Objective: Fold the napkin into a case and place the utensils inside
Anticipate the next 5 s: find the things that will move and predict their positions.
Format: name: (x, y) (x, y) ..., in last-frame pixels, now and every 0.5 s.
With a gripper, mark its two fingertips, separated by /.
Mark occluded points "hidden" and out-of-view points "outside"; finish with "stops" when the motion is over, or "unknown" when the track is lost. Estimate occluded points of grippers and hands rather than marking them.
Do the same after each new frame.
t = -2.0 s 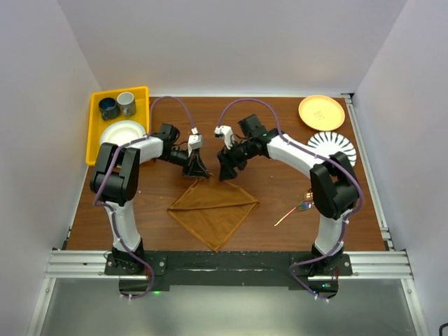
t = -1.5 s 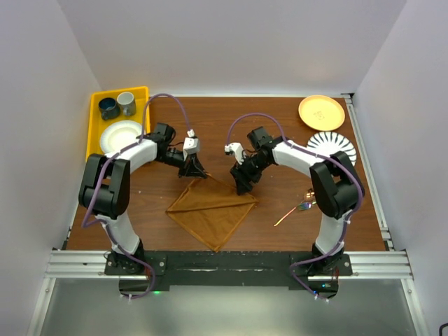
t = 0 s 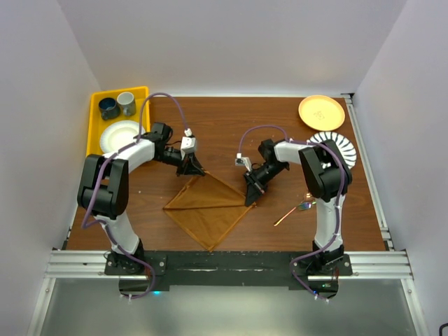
brown cloth napkin: (209, 209) (216, 157) (214, 140) (215, 159) (216, 178) (216, 183) stops
robot's left gripper: (205, 173)/(205, 173) (202, 135)/(202, 135) (198, 137)/(198, 137) (193, 185)/(193, 185) (194, 207)/(193, 210) (173, 163)/(174, 176) (156, 165)/(170, 175) (153, 171)/(169, 167) (152, 171)/(168, 165) (155, 172)/(169, 165) (163, 178)/(173, 167)
robot's right gripper: (246, 205)/(246, 205) (250, 151)/(250, 150) (251, 133)/(251, 133) (243, 176)/(243, 176) (246, 197)/(246, 196) (243, 199)/(243, 181) (208, 214)/(208, 201) (196, 221)/(196, 210) (197, 223)/(197, 214) (197, 212)/(197, 212) (200, 199)/(200, 199)

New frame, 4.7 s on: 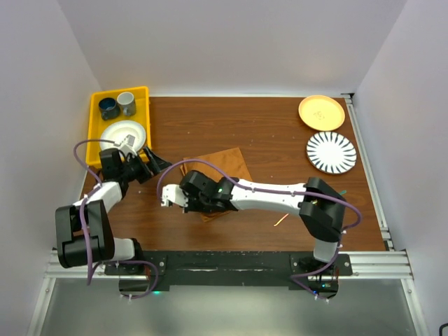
brown cloth napkin: (216, 183) (216, 183) (216, 183) (216, 183) (217, 183) (218, 183) (219, 184) (220, 185) (223, 187) stops
robot's left gripper: (158, 172)/(170, 164) (167, 178)/(176, 167) (178, 178)/(187, 167) (183, 177)/(192, 166) (183, 175)/(193, 164) (181, 173)/(191, 162) (180, 172)/(191, 161) (174, 172)/(185, 162) (179, 185)/(188, 173) (184, 185)/(193, 172) (185, 187)/(194, 173)
robot's right gripper: (197, 203)/(197, 203) (200, 199)/(200, 199) (201, 199)/(201, 199) (200, 200)/(200, 200) (201, 201)/(201, 201) (204, 207)/(204, 207) (209, 213)/(209, 213) (210, 210)/(210, 210) (207, 190)/(207, 190) stops

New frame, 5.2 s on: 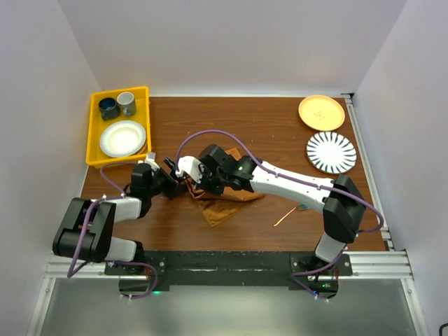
robot's left gripper: (185, 185)/(194, 172) (188, 184)/(197, 171) (188, 181)/(198, 168) (186, 181)/(197, 169) (184, 180)/(197, 168) (184, 181)/(196, 169) (169, 175)/(183, 163) (167, 169)/(175, 166) (173, 171)/(181, 169) (175, 173)/(183, 172) (180, 172)/(180, 172)
robot's right gripper: (206, 190)/(206, 190) (206, 190)/(206, 190) (205, 191)/(205, 191) (207, 195)/(207, 195) (208, 207)/(208, 207) (206, 215)/(206, 215) (205, 210)/(205, 210) (206, 217)/(208, 209) (199, 219)/(201, 211) (200, 220)/(201, 215) (202, 218)/(202, 217)

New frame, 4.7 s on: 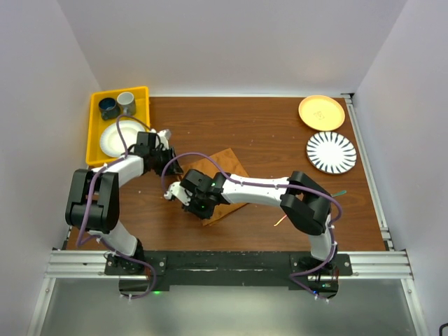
robot's left gripper: (177, 172)/(182, 172) (180, 171)/(180, 171) (180, 171)/(180, 171) (181, 171)/(181, 171) (180, 172)/(180, 172) (179, 177)/(179, 177) (171, 166)/(180, 168) (191, 187)/(194, 188) (192, 164)/(199, 172) (191, 146)/(201, 156) (201, 167)/(211, 164)
robot's right gripper: (201, 218)/(201, 217) (201, 218)/(203, 214) (196, 216)/(199, 209) (199, 216)/(200, 215) (201, 215)/(201, 215) (202, 219)/(202, 218) (219, 175)/(225, 165) (245, 193)/(249, 186) (231, 212)/(237, 202) (216, 179)/(227, 167) (215, 193)/(227, 188)

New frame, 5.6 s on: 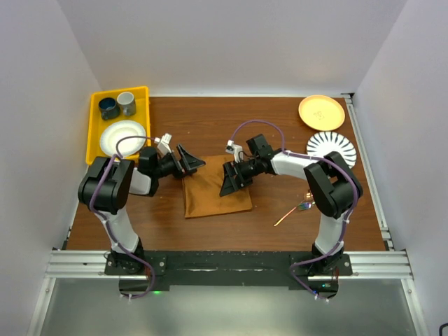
robot's left gripper: (196, 169)/(205, 162) (197, 155)/(206, 152) (191, 167)/(201, 161) (189, 159)/(202, 162) (182, 163)/(194, 169) (183, 171)/(190, 174) (186, 170)/(190, 173) (188, 184)/(189, 186) (189, 187)/(190, 190) (176, 156)/(182, 160) (177, 163)/(184, 166)
robot's right gripper: (220, 195)/(231, 190) (221, 196)/(229, 191) (228, 204)/(235, 201) (232, 193)/(239, 187) (234, 188)/(239, 183) (231, 200)/(235, 195) (234, 186)/(239, 181) (239, 203)/(244, 199) (235, 215)/(240, 209) (234, 170)/(242, 164) (233, 168)/(242, 163)

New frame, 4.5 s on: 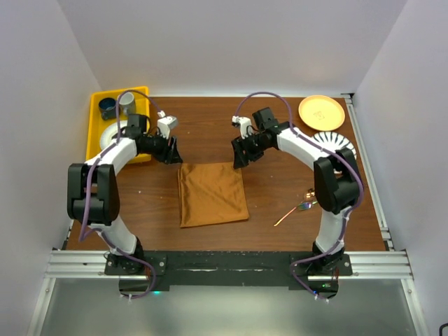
robot's left gripper: (176, 157)/(182, 161) (177, 163)/(184, 166) (182, 165)/(183, 165) (182, 165)/(182, 165) (187, 182)/(187, 182) (185, 195)/(185, 195) (185, 201)/(185, 201) (186, 208)/(186, 208) stops
robot's right gripper: (234, 168)/(243, 162) (232, 168)/(242, 163) (232, 167)/(237, 164) (233, 166)/(237, 163) (235, 169)/(243, 162) (236, 167)/(243, 161) (236, 167)/(241, 163) (230, 171)/(235, 166) (231, 176)/(236, 172) stops

